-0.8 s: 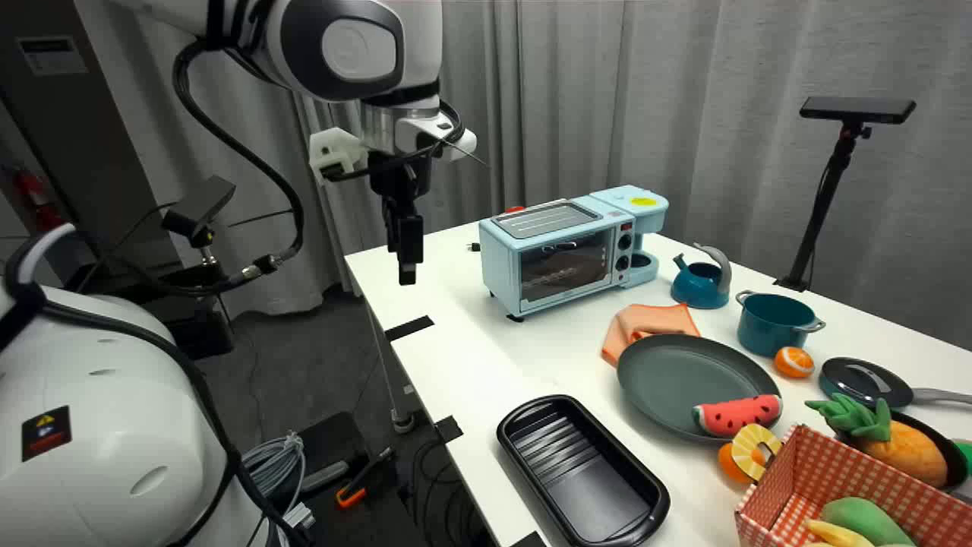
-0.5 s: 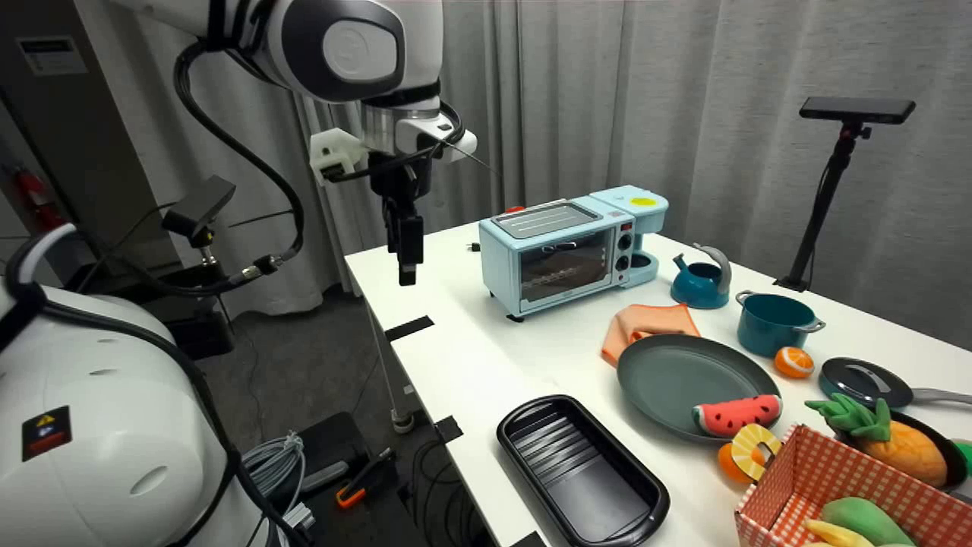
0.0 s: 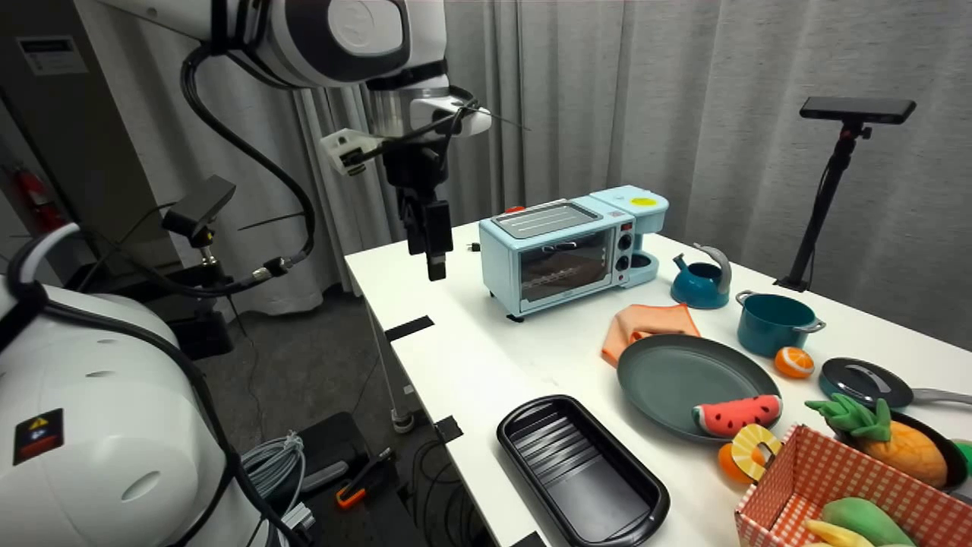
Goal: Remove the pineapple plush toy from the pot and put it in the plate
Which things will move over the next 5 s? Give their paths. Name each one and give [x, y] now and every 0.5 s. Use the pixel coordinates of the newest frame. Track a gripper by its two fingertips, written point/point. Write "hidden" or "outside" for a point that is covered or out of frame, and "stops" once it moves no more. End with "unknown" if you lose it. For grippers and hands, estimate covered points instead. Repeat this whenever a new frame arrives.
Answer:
gripper: [437, 277]/[419, 253] [437, 278]/[419, 255] [482, 257]/[461, 233] [570, 245]/[543, 220] [661, 254]/[627, 224] [747, 263]/[706, 228] [781, 266]/[736, 229] [781, 273]/[740, 236] [823, 302]/[781, 264] [852, 333]/[809, 296] [866, 362]/[824, 325]

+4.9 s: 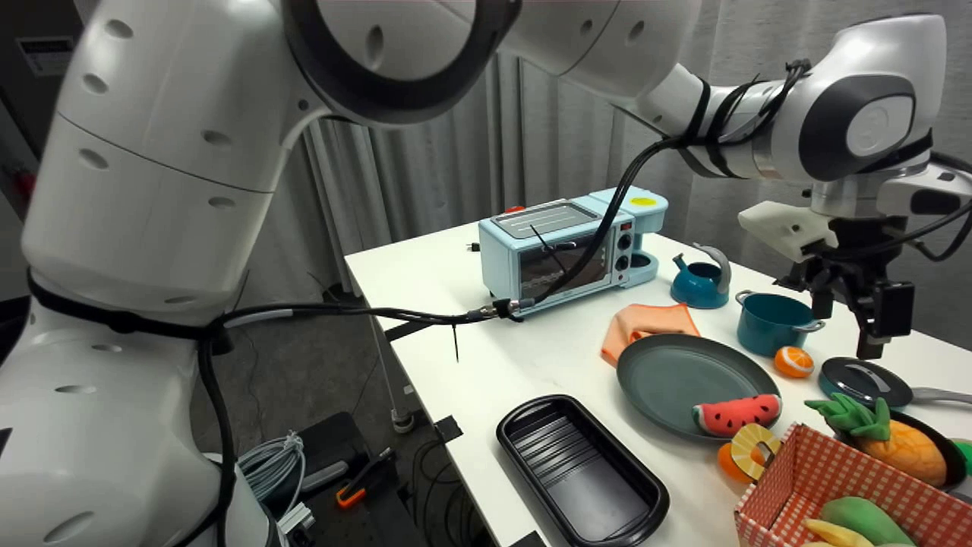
pineapple plush toy: [889, 442] [889, 442] [889, 442] [889, 442] [889, 442] [898, 430] [919, 367] [850, 326] [772, 338] [708, 360] [694, 375]
gripper: [866, 357]/[823, 320] [867, 389]/[827, 352] [876, 423]/[836, 385] [872, 441]/[834, 404] [858, 429]/[841, 412] [862, 410]/[858, 406] [897, 341]/[892, 338] [833, 303]/[829, 300] [736, 316]/[732, 313] [690, 339]/[687, 336] [696, 340]/[679, 324]

